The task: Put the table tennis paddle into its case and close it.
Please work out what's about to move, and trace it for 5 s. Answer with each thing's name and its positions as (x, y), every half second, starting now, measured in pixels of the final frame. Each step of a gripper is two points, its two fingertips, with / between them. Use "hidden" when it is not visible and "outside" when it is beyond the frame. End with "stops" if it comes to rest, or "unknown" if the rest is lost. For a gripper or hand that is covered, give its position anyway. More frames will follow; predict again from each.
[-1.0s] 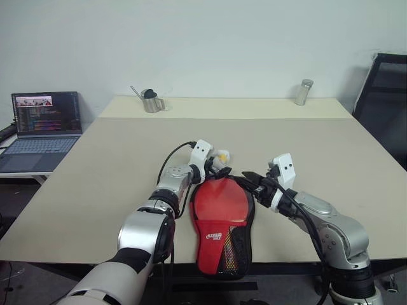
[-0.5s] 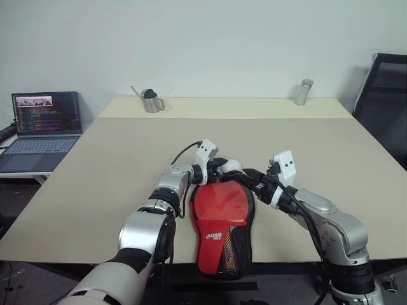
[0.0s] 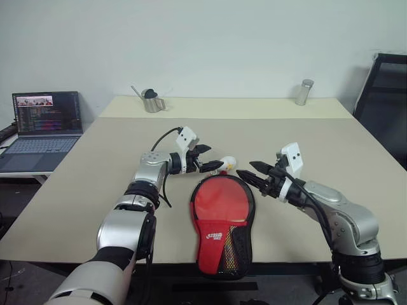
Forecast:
white plush zipper charm: (226, 164) (225, 164) (224, 164) (224, 163) (223, 164) (223, 164) (221, 165) (223, 161) (236, 164) (254, 183) (273, 201)
left gripper: (212, 148)/(224, 163) (205, 158)/(215, 174) (204, 168)/(214, 185) (205, 177)/(216, 195) (201, 181)/(213, 200) (199, 181)/(212, 200) (209, 183)/(219, 204) (216, 185)/(225, 207) (219, 185)/(227, 207) (221, 184)/(229, 206) (223, 184)/(230, 206)
right gripper: (249, 163)/(236, 170) (253, 160)/(237, 171) (246, 156)/(230, 166) (234, 152)/(218, 160) (227, 154)/(214, 161) (224, 157)/(217, 166) (222, 158)/(217, 169) (223, 155)/(218, 166) (235, 158)/(231, 170) (256, 175)/(251, 185) (276, 192)/(270, 200)

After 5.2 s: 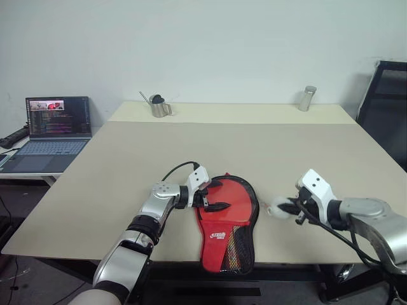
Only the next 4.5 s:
white plush zipper charm: (280, 208) (289, 247) (292, 256) (291, 256) (293, 261) (293, 280) (287, 304) (268, 295) hidden (263, 284)
red and black paddle case: (227, 224) (229, 224) (232, 226) (233, 227) (235, 228) (238, 229) (238, 229) (238, 229) (235, 228) (235, 228)
left gripper: (223, 184)/(231, 205) (224, 182)/(232, 203) (227, 183)/(235, 205) (237, 191)/(242, 214) (244, 193)/(249, 217) (248, 194)/(252, 219) (248, 194)/(252, 219) (248, 194)/(252, 219) (232, 184)/(237, 208) (207, 176)/(217, 197)
right gripper: (284, 199)/(277, 206) (291, 236)/(286, 247) (294, 245)/(288, 257) (292, 245)/(286, 256) (295, 249)/(288, 261) (295, 269)/(289, 282) (288, 294)/(284, 304) (280, 269)/(277, 299) (271, 215)/(263, 242) (280, 176)/(268, 194)

